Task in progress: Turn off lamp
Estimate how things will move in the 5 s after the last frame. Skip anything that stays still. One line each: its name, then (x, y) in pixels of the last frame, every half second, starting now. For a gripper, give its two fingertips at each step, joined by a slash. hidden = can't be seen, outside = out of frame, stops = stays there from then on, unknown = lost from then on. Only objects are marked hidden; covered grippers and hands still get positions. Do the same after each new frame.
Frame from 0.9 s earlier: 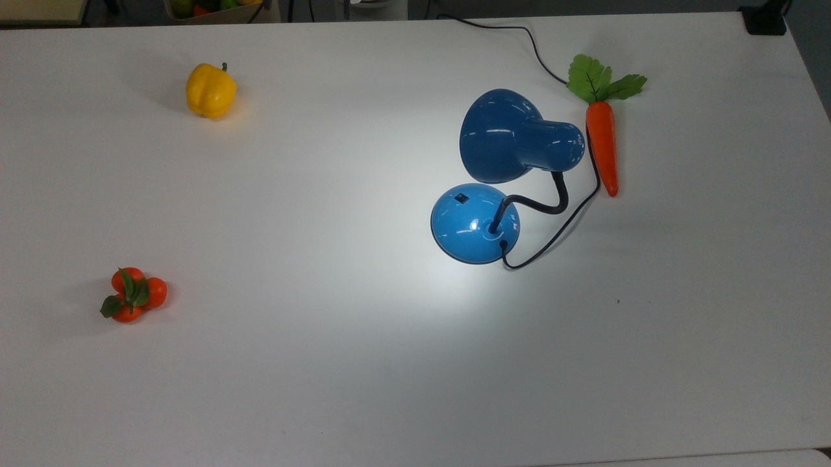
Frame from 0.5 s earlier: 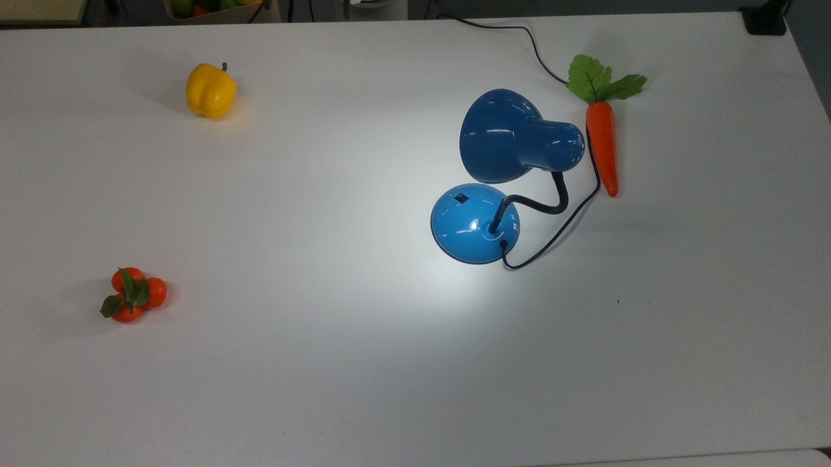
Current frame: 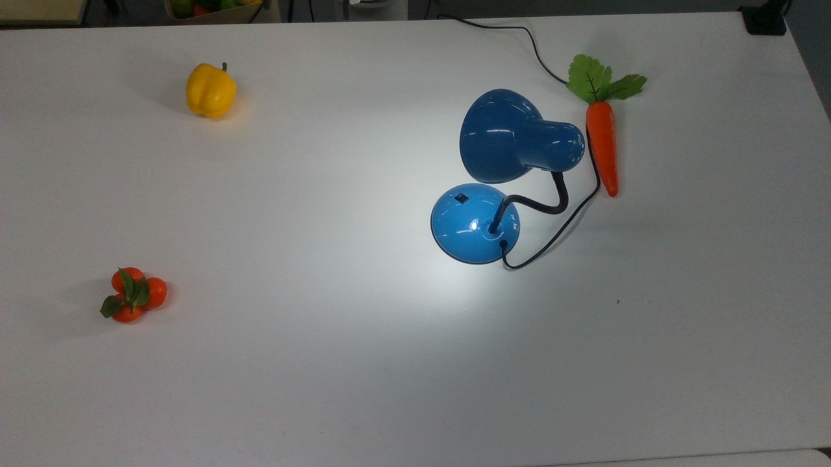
gripper: (275, 7)/(345, 18) (283, 13)/(337, 21) (308, 21)/(314, 22) (318, 28)/(318, 28) (350, 72)/(350, 72) (384, 115)/(384, 115) (406, 146)/(406, 146) (430, 175)/(431, 174) (446, 195)/(447, 195) (455, 196)/(456, 196) (456, 197)/(456, 197)

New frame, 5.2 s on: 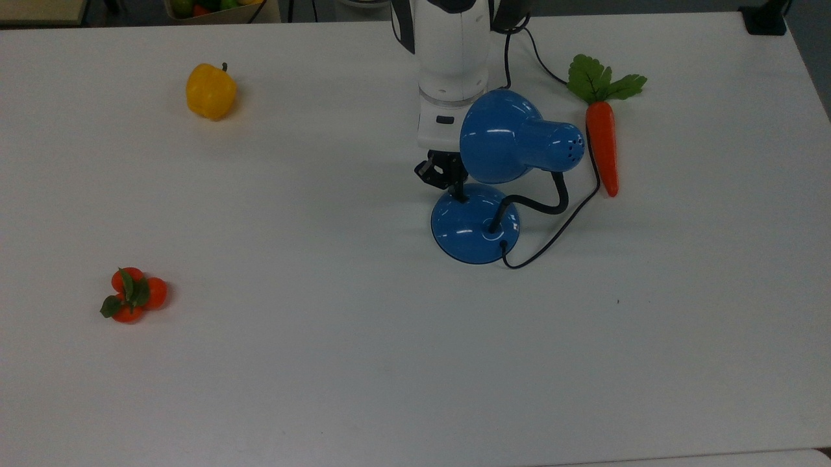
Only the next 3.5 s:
gripper: (456, 197)/(456, 197) (451, 187)/(452, 187) (438, 162)/(439, 161) (389, 137)/(390, 136) (329, 85)/(329, 85) (307, 49)/(308, 49) (285, 4)/(303, 6) outside/(325, 1)

